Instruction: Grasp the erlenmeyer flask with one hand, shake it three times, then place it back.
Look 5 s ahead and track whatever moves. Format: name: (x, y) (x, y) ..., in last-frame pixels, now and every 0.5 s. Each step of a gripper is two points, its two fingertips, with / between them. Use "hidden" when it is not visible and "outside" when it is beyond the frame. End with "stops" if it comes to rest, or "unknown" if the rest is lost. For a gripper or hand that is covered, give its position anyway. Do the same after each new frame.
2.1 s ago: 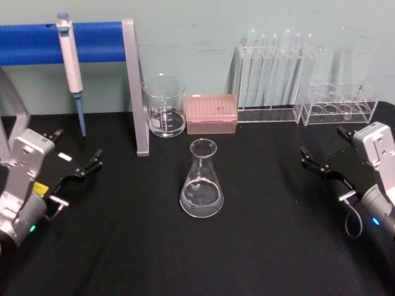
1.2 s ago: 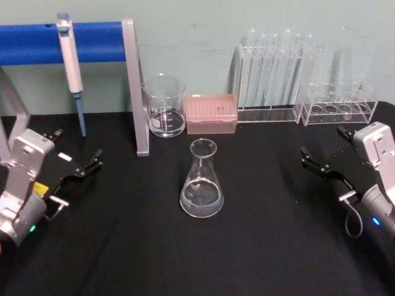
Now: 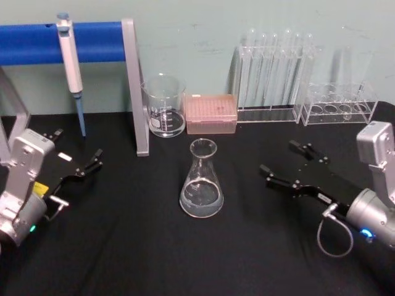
glass erlenmeyer flask: (202, 181) (202, 181) (202, 181) (202, 181) (202, 181) (202, 181) (202, 181) (203, 180) (207, 173) (220, 152) (235, 131)
robot's right gripper: (264, 169)/(292, 146) (232, 174)/(259, 148) (209, 173)/(234, 146) (195, 170)/(219, 144) (188, 167)/(212, 141) (186, 167)/(210, 141) (187, 165)/(208, 143) (192, 159)/(204, 147) (195, 156)/(206, 144) (211, 125)/(225, 114) (230, 104)/(244, 93)

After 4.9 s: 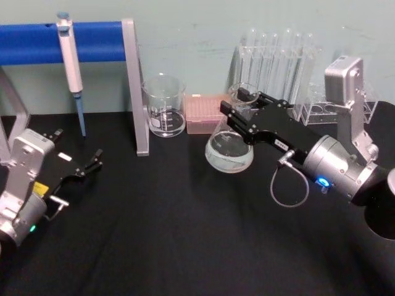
glass erlenmeyer flask: (233, 132) (239, 129) (239, 132) (218, 154) (199, 184) (206, 169) (214, 154) (231, 141) (250, 129) (270, 117) (245, 131)
robot's right gripper: (227, 105)/(242, 95) (234, 102)/(249, 92) (233, 105)/(248, 95) (211, 128)/(224, 114) (189, 162)/(198, 143) (185, 180)/(191, 159) (199, 137)/(210, 122) (241, 97)/(257, 88) (268, 86)/(286, 80) (275, 85)/(292, 79) (238, 103)/(253, 93)

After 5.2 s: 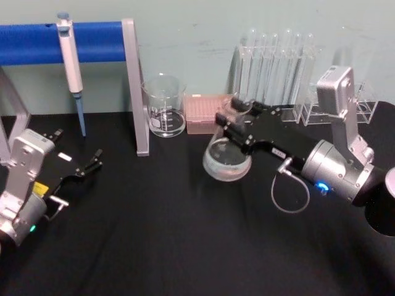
glass erlenmeyer flask: (231, 139) (214, 170) (203, 191) (213, 170) (223, 149) (259, 122) (288, 112) (279, 115) (265, 121) (244, 132) (233, 144)
robot's right gripper: (222, 117)/(235, 104) (196, 154)/(204, 137) (190, 179)/(195, 159) (193, 165)/(200, 146) (214, 125)/(227, 112) (255, 93)/(271, 85) (286, 83)/(304, 79) (288, 84)/(306, 79) (262, 93)/(278, 86) (238, 107)/(251, 97) (226, 119)/(238, 107)

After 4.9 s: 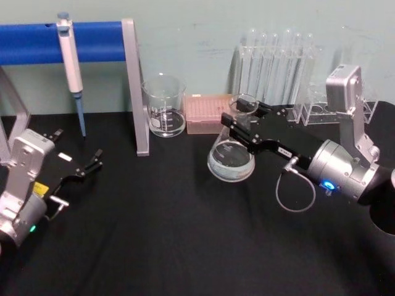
glass erlenmeyer flask: (235, 142) (228, 153) (224, 162) (222, 168) (222, 173) stops
robot's right gripper: (228, 117)/(240, 105) (218, 131)/(230, 119) (215, 140)/(226, 128) (213, 145)/(224, 134) (212, 150)/(223, 140) (212, 152)/(223, 141) (212, 152)/(223, 141) (207, 157)/(228, 136) (207, 160)/(231, 136) (227, 168)/(250, 143) (244, 171)/(266, 144)

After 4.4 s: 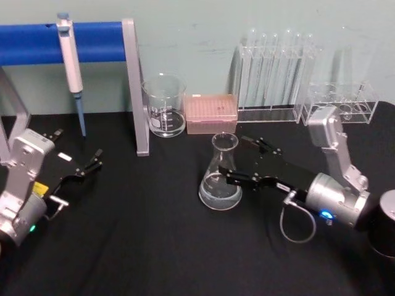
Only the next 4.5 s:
robot's right gripper: (223, 167)/(247, 142) (241, 173)/(263, 146) (258, 138)/(285, 115) (279, 108)/(314, 95) (284, 126)/(319, 116) (281, 139)/(315, 129) stops

